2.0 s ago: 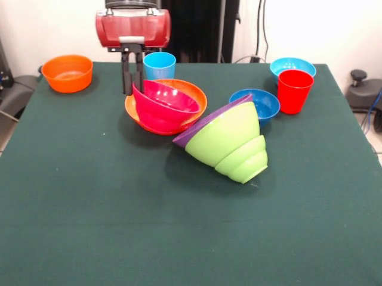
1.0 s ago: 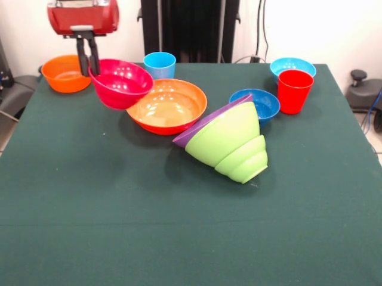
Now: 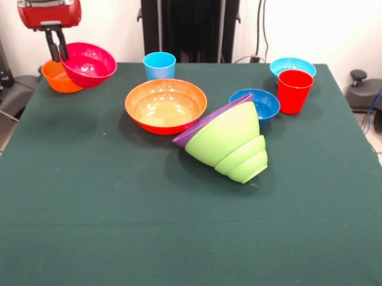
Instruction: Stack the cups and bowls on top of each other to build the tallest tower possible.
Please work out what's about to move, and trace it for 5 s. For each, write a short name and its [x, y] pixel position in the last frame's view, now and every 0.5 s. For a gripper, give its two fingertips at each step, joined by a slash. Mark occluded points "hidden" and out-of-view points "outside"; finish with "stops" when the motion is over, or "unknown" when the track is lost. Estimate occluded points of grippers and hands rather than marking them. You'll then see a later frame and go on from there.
pink bowl: [88, 65] [86, 67] [84, 69] [66, 116] [75, 120] stops
gripper: [64, 61]/[64, 61] [61, 63]/[61, 63] [59, 63]/[59, 63] [71, 63]/[48, 65] [74, 63]/[50, 65] [74, 63]/[50, 65] [78, 56]/[53, 59] [81, 46]/[55, 51] [92, 43]/[66, 48] [115, 54]/[90, 60] [137, 69]/[115, 75]

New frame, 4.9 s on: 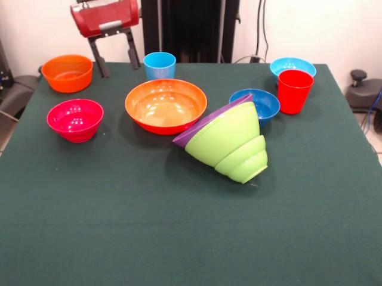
gripper: [136, 68]/[113, 75] [155, 53]/[133, 60] [200, 47]/[180, 54] [226, 64]/[214, 72] [244, 61]/[237, 68] [256, 46]/[249, 48] [254, 42]/[249, 40] [246, 57]/[241, 56] [233, 78]/[228, 79] [223, 88]/[219, 90] [215, 96]/[213, 98]

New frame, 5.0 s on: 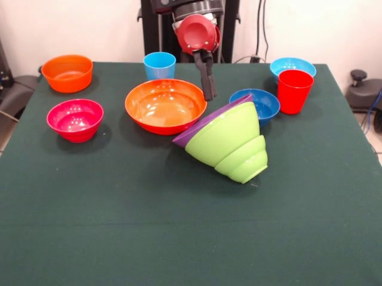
gripper: [215, 96]/[213, 98] [225, 96]/[225, 96] [240, 88]/[242, 85] [243, 93]/[245, 92] [245, 99]/[246, 100] [240, 101]/[240, 102] [224, 104]/[223, 106] [214, 104]/[213, 107] [214, 100]/[213, 102] [214, 99]/[213, 101] [235, 111]/[237, 113]

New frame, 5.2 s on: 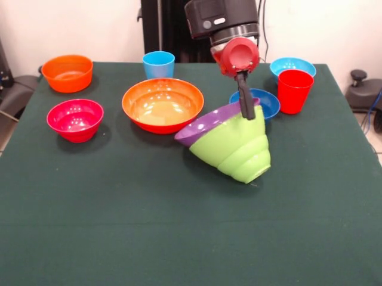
large green bowl: [230, 138] [232, 133] [226, 129] [232, 132] stops
gripper: [247, 115]/[250, 116] [239, 121]/[241, 122] [219, 125]/[219, 128] [204, 124]/[201, 127] [191, 120]/[185, 122] [199, 115]/[192, 117] [205, 114]/[199, 118] [201, 116]/[194, 122] [203, 117]/[197, 123] [208, 116]/[202, 122] [212, 115]/[206, 121]

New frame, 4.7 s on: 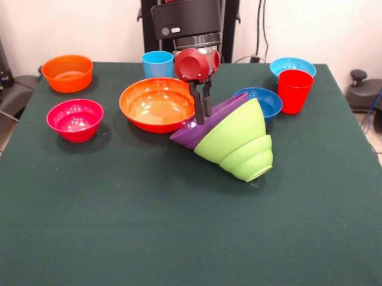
wide shallow orange bowl: [160, 105] [159, 105] [158, 105] [155, 106] [152, 106] stops
purple bowl: [212, 122] [212, 122] [212, 121] [212, 121] [212, 123] [224, 125] [236, 128] [223, 120] [190, 101] [157, 76] [161, 61]
large green bowl: [233, 133] [233, 132] [238, 130] [240, 129] [241, 127] [252, 129] [263, 131] [243, 127] [204, 115] [165, 96] [165, 84]
small green bowl: [248, 159] [249, 159] [253, 157] [256, 156] [257, 155] [260, 161] [264, 167] [264, 167] [265, 167] [267, 160] [273, 153]
dark blue bowl: [257, 107] [257, 107] [257, 106] [257, 105] [257, 105] [262, 101] [267, 97] stops
red cup: [294, 91] [294, 91] [294, 91] [294, 91] [294, 91] [310, 91] [325, 91] stops
gripper: [210, 115]/[204, 121] [212, 115]/[207, 121] [228, 118]/[224, 125] [239, 124]/[236, 131] [242, 126]/[239, 133] [250, 132]/[250, 133] [250, 133]/[250, 134] [242, 125]/[242, 125] [188, 95]/[187, 96] [143, 74]/[142, 74] [147, 65]/[146, 66]

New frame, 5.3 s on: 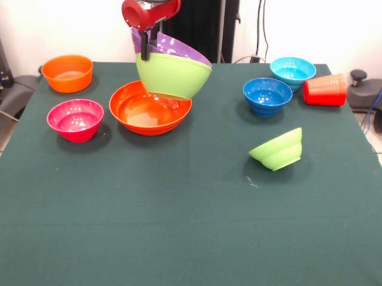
purple bowl: [170, 52] [172, 42] [171, 35] [173, 38] [170, 41] [161, 44] [149, 44] [135, 42] [142, 46] stops
large green bowl: [173, 76] [174, 66] [171, 59] [173, 61] [170, 63] [164, 61] [158, 55] [152, 46] [145, 101] stops
small green bowl: [278, 149] [285, 147] [286, 147] [284, 147] stops
gripper: [152, 57]/[151, 57] [153, 47]/[152, 48] [150, 40]/[149, 41] [151, 44]/[150, 45] [138, 48]/[137, 48] [130, 50]/[129, 51] [125, 52]/[124, 53] [118, 56]/[118, 56] [114, 47]/[114, 47] stops

